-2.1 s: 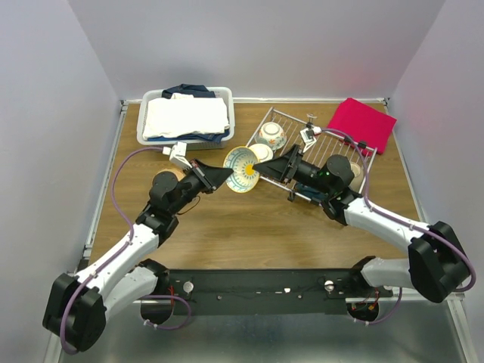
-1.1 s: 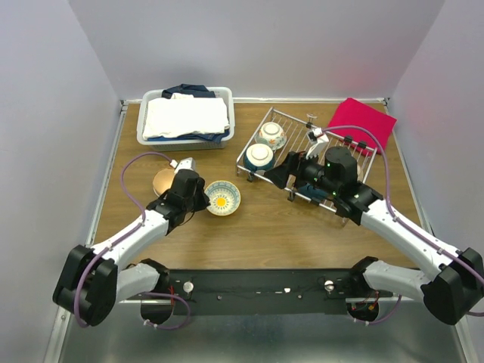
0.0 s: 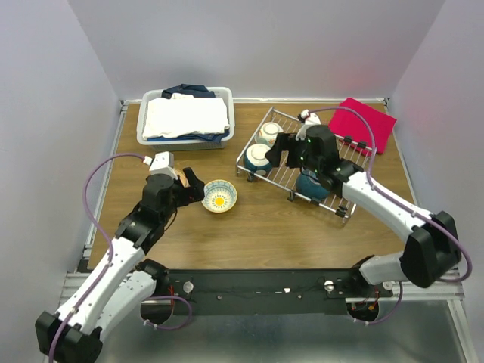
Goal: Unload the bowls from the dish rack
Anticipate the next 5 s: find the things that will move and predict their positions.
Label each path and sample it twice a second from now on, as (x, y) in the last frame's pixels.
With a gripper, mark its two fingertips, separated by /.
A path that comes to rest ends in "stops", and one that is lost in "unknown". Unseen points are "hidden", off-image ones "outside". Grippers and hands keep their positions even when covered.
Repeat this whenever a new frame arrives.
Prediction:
white bowl with orange flower: (271, 135) (271, 135) (272, 133) (273, 131) (274, 131) (285, 134) (300, 139) hidden (306, 140) stops
robot's left gripper: (178, 186)/(202, 182) (163, 189)/(189, 188) stops
robot's right gripper: (267, 154)/(289, 152) (270, 131)/(294, 127) (279, 132)/(302, 132) (291, 136)/(314, 137) (280, 119)/(303, 120) (287, 125)/(310, 127) (313, 131)/(337, 132) (297, 145)/(317, 131) (289, 159)/(304, 140) (293, 150)/(308, 132) (292, 150)/(307, 132)

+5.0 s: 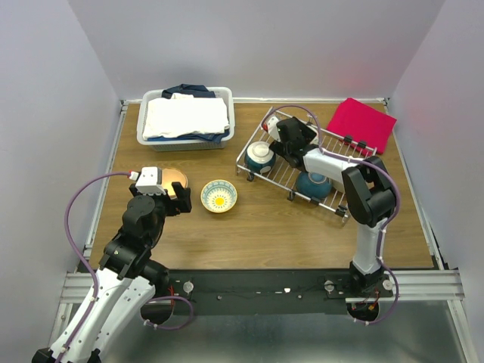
white bowl with orange flower: (306, 138) (306, 138) (307, 137) (308, 137) hidden (282, 141) (263, 150) (254, 154) (250, 157) (251, 161) (232, 177)
robot's left gripper: (161, 189)/(188, 188) (161, 189)/(188, 188) (161, 189)/(188, 188) (161, 189)/(188, 188) (164, 188)/(190, 188) (184, 180)/(208, 180) (207, 169)/(226, 167) (222, 164)/(237, 161) (237, 162)/(246, 159) (243, 160)/(243, 160) (219, 174)/(219, 174)
robot's right gripper: (292, 150)/(307, 132) (292, 150)/(306, 134) (295, 148)/(307, 135) (295, 145)/(309, 132) (287, 138)/(305, 129) (274, 146)/(291, 140) (263, 153)/(275, 149) (259, 155)/(265, 152) (260, 158)/(263, 156) (262, 161)/(265, 159) (266, 165)/(277, 159)

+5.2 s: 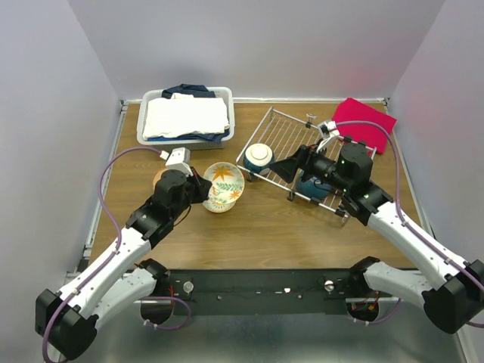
white bowl with orange flower: (224, 183) (223, 195) stops
teal bowl with white interior: (259, 158) (259, 158) (259, 158) (259, 158) (259, 158) (259, 158) (265, 154) (289, 145) (299, 142) hidden (300, 138)
robot's left gripper: (210, 182)/(210, 182) (209, 193)/(209, 193) (209, 191)/(209, 191) (199, 188)/(216, 186) (181, 181)/(207, 180) (165, 189)/(191, 189) stops
robot's right gripper: (270, 164)/(286, 158) (279, 172)/(298, 166) (282, 175)/(302, 169) (283, 177)/(304, 171) (275, 166)/(297, 159) (261, 152)/(283, 147) (272, 144)/(295, 140) (303, 134)/(327, 133) (299, 137)/(323, 130) (282, 155)/(300, 138) (285, 154)/(300, 137)

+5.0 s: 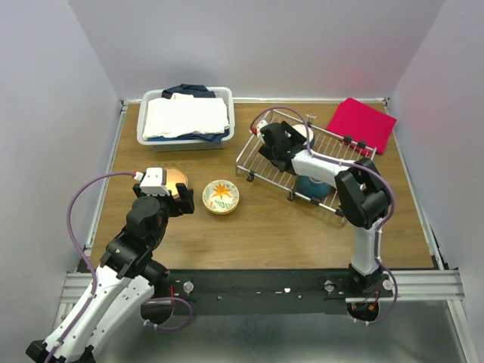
teal bowl with white interior: (299, 138) (300, 137) (301, 137) (301, 137) (300, 137) (296, 137) (282, 143) (255, 157) (242, 170) (236, 175) (235, 184)
robot's left gripper: (164, 189)/(191, 189) (165, 189)/(191, 189) (165, 189)/(192, 189) (165, 189)/(192, 189) (165, 189)/(192, 189) (166, 189)/(192, 190) (178, 186)/(203, 188) (198, 176)/(221, 178) (213, 169)/(233, 170) (228, 170)/(228, 170) (220, 179)/(220, 179)
robot's right gripper: (285, 154)/(300, 137) (287, 150)/(301, 134) (288, 148)/(301, 132) (288, 147)/(299, 133) (288, 147)/(298, 133) (281, 142)/(297, 131) (268, 142)/(287, 135) (254, 155)/(269, 151) (246, 165)/(255, 165) (245, 167)/(251, 168) (249, 170)/(260, 168)

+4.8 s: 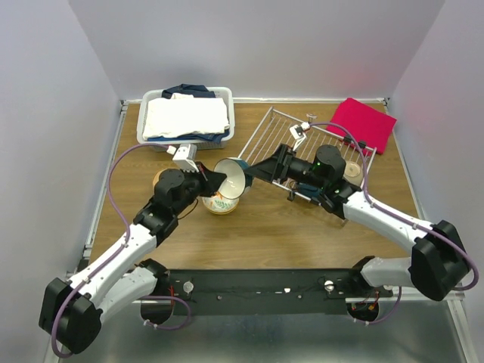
teal bowl with white interior: (233, 178) (239, 193) (252, 210) (264, 221) stops
dark blue bowl: (313, 185) (313, 185) (313, 185) (313, 185) (313, 185) (313, 185) (310, 178) (299, 154) hidden (303, 150) (304, 148)
robot's left gripper: (224, 174)/(224, 174) (218, 186)/(218, 186) (242, 211)/(242, 211) (252, 217)/(252, 217) (244, 213)/(257, 218) (227, 188)/(253, 194) (188, 188)/(215, 191) (172, 192)/(200, 193) (158, 191)/(187, 190) stops
robot's right gripper: (246, 170)/(253, 169) (262, 163)/(280, 159) (286, 161)/(311, 159) (295, 166)/(321, 165) (296, 179)/(321, 178) (295, 185)/(320, 185) (298, 179)/(322, 182) (292, 152)/(315, 153) (286, 154)/(308, 142) (286, 163)/(302, 144) (288, 163)/(302, 144)

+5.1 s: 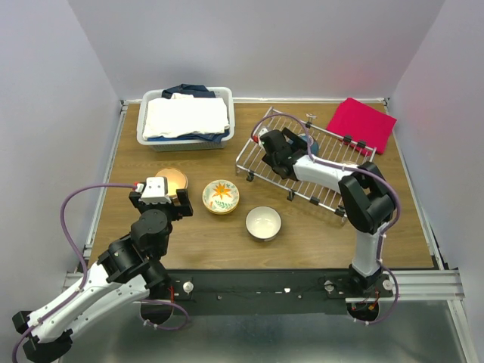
dark blue bowl: (304, 147) (305, 147) (306, 146) (302, 145) hidden (292, 149) (289, 150) (281, 148) (268, 151) (263, 154) (260, 156)
robot's left gripper: (156, 191)/(185, 189) (156, 191)/(185, 189) (156, 190)/(185, 189) (157, 190)/(186, 189) (161, 190)/(190, 189) (176, 189)/(204, 191) (205, 181)/(230, 185) (234, 152)/(254, 154) (260, 141)/(271, 144) (264, 145)/(266, 145) (241, 157)/(243, 157)
robot's right gripper: (289, 162)/(303, 144) (296, 160)/(308, 143) (296, 157)/(306, 142) (289, 155)/(301, 139) (280, 154)/(298, 141) (277, 146)/(298, 139) (281, 144)/(302, 143) (276, 141)/(295, 141) (268, 142)/(284, 144) (269, 141)/(284, 144) (272, 146)/(289, 143)

